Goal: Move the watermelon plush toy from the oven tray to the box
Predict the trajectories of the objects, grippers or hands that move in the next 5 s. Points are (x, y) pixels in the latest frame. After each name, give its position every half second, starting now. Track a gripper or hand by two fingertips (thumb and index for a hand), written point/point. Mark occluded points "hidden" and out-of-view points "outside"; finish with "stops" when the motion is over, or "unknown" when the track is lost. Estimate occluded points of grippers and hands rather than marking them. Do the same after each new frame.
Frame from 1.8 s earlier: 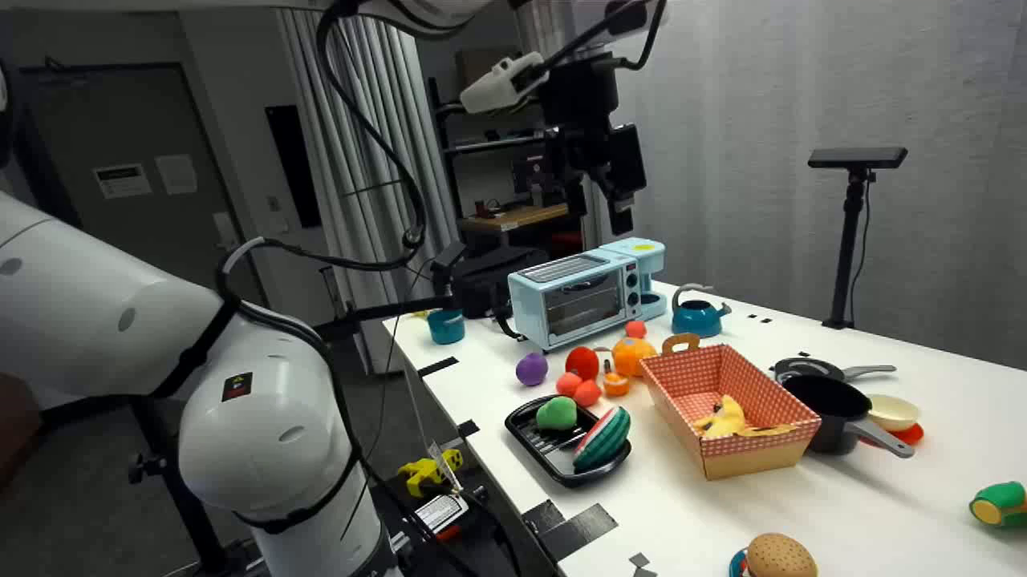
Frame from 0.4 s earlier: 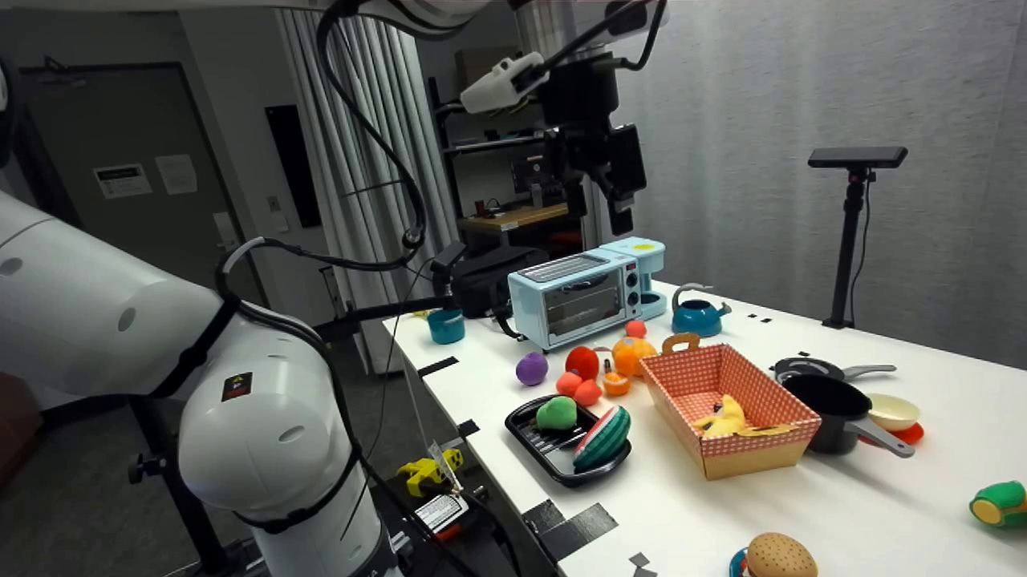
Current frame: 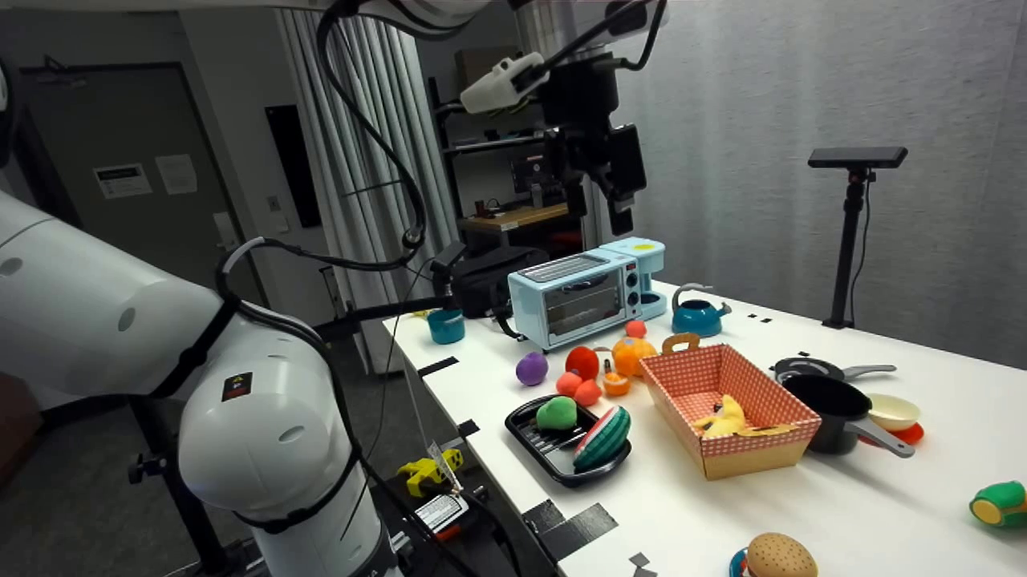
hand on the left: outside outside outside outside outside outside outside (130, 480)/(142, 490) (103, 491)/(112, 505) (97, 489)/(104, 505) (107, 500)/(116, 518)
gripper: (624, 232)/(583, 218) (624, 232)/(583, 218) (624, 232)/(583, 218) (624, 232)/(583, 218) (624, 232)/(583, 218) (624, 232)/(583, 218) (624, 232)/(583, 218) (623, 240)/(582, 226) (605, 308)/(567, 289) (594, 364)/(557, 344) (595, 368)/(558, 347)

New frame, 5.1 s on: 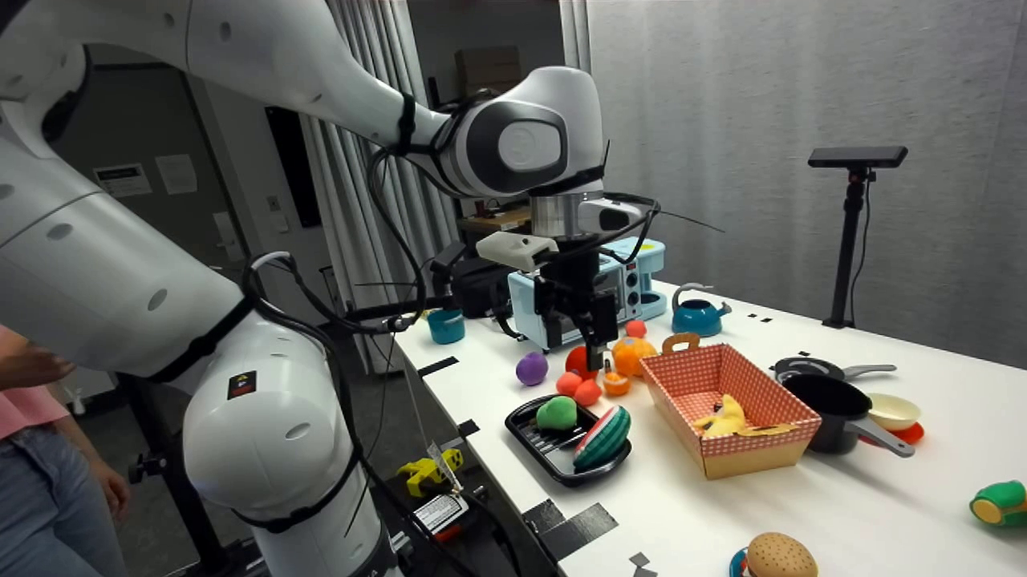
watermelon slice plush toy: (602, 439) (602, 439) (602, 439) (600, 440) (597, 441) (605, 407) (615, 369) (672, 315) (733, 301) (727, 367) (727, 389)
hand on the left: (111, 503)/(120, 523) (100, 492)/(107, 508) (90, 486)/(98, 500) (94, 487)/(102, 503) (99, 489)/(105, 506) (106, 488)/(112, 505) (114, 487)/(119, 503) (117, 481)/(122, 497) (116, 486)/(120, 502) stops
hand on the right: outside outside (154, 343)/(186, 345) (155, 338)/(190, 337) (156, 332)/(194, 330) (140, 291)/(176, 288) (122, 244)/(154, 240) outside (162, 277)/(193, 272) (130, 269)/(171, 254) (90, 253)/(135, 234)
gripper: (595, 368)/(558, 348) (599, 383)/(562, 360) (593, 418)/(555, 394) (604, 454)/(563, 432) (613, 452)/(577, 438) (610, 442)/(598, 438) (622, 380)/(615, 380) (683, 318)/(675, 319) (744, 305)/(735, 307) (739, 311)/(703, 318) (733, 307)/(685, 313)

